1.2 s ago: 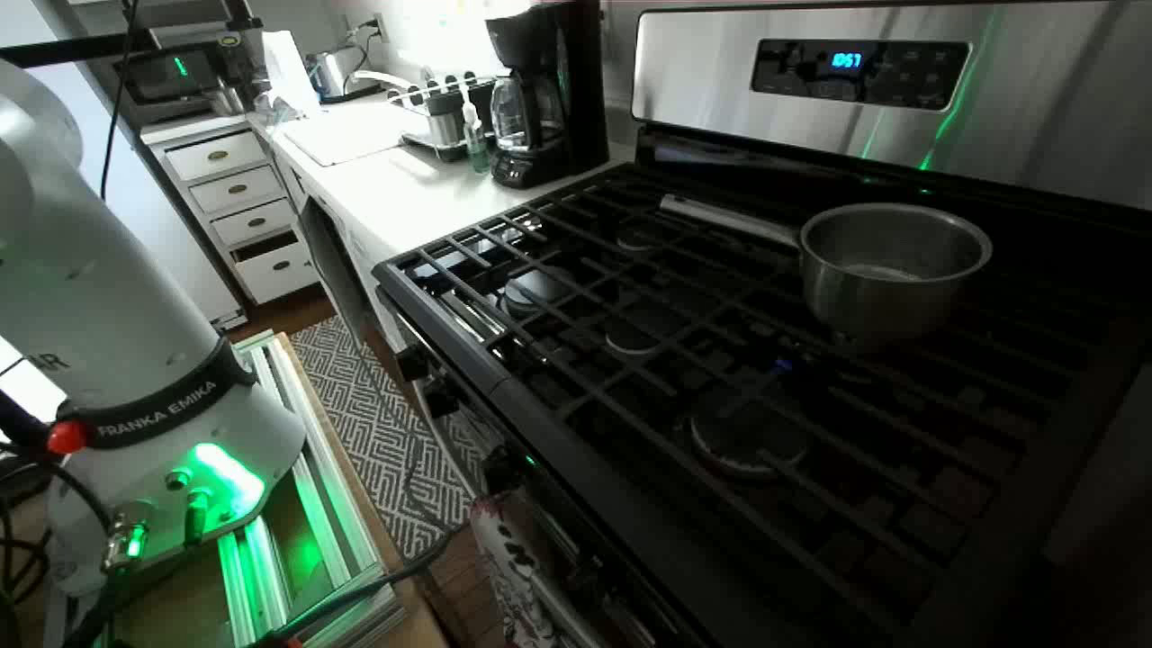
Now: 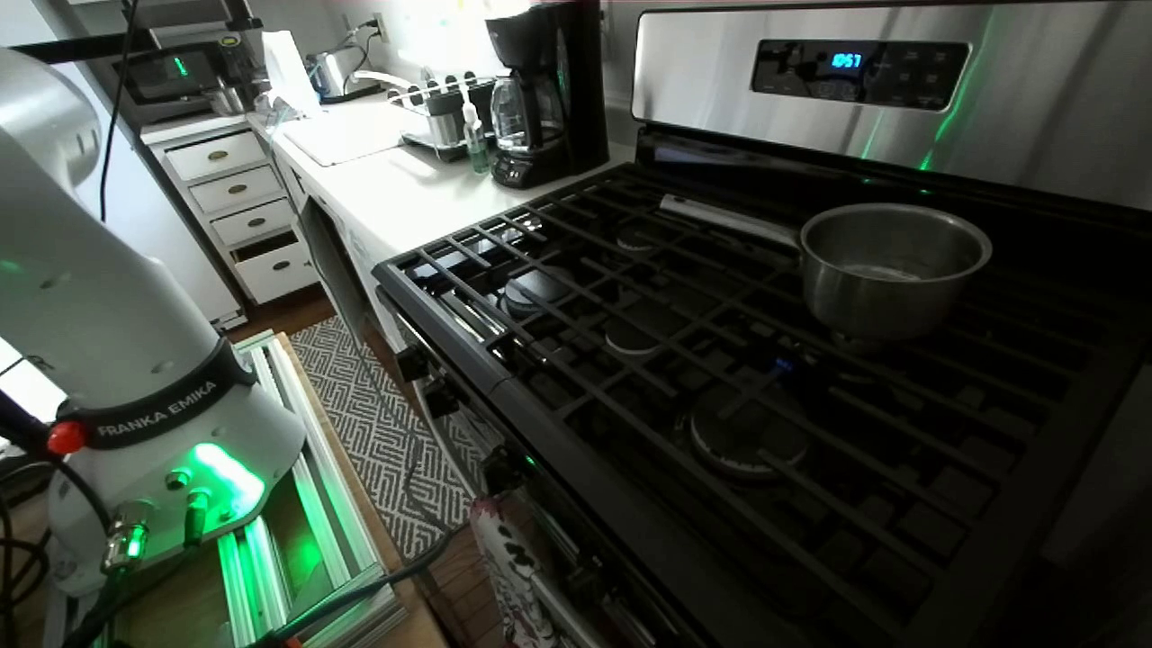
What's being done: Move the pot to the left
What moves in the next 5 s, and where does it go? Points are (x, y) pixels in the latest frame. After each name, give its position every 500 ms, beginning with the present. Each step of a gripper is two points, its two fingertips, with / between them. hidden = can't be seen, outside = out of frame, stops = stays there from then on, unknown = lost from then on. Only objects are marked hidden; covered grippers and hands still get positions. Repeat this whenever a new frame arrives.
gripper: outside (701, 75)/(687, 52) (722, 115)/(708, 88) (738, 137)/(735, 105) (802, 177)/(790, 150) (854, 208)/(831, 180) (869, 226)/(844, 195) (867, 238)/(847, 209) (858, 241)/(849, 229) (854, 233)/(853, 230) (847, 230)/(845, 227)

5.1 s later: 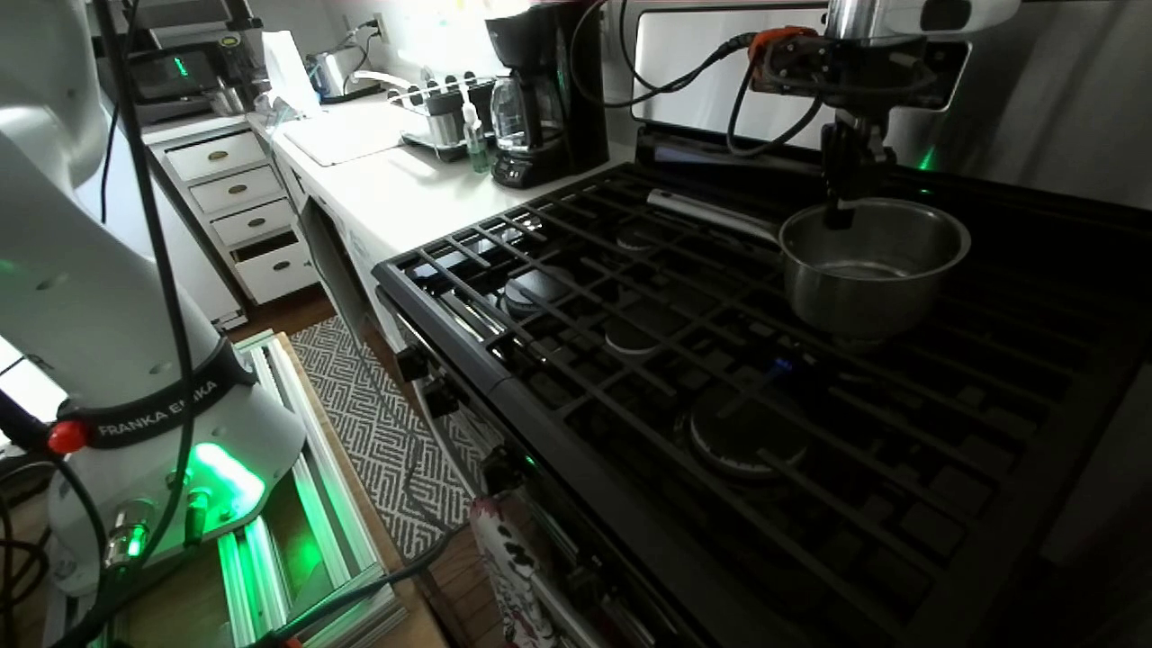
steel saucepan with long handle: (855, 261) (800, 248) (744, 236) (702, 229) (695, 233) (693, 235) (687, 235) stops
gripper: (840, 230)/(838, 227) (786, 212)/(784, 210) (735, 206)/(733, 204) (696, 202)/(695, 200) (696, 205)/(695, 203) (690, 212)/(689, 209) (681, 207)/(680, 205) (684, 210)/(682, 206) (690, 214)/(684, 197) (710, 187)/(702, 162) (731, 122)/(722, 104)

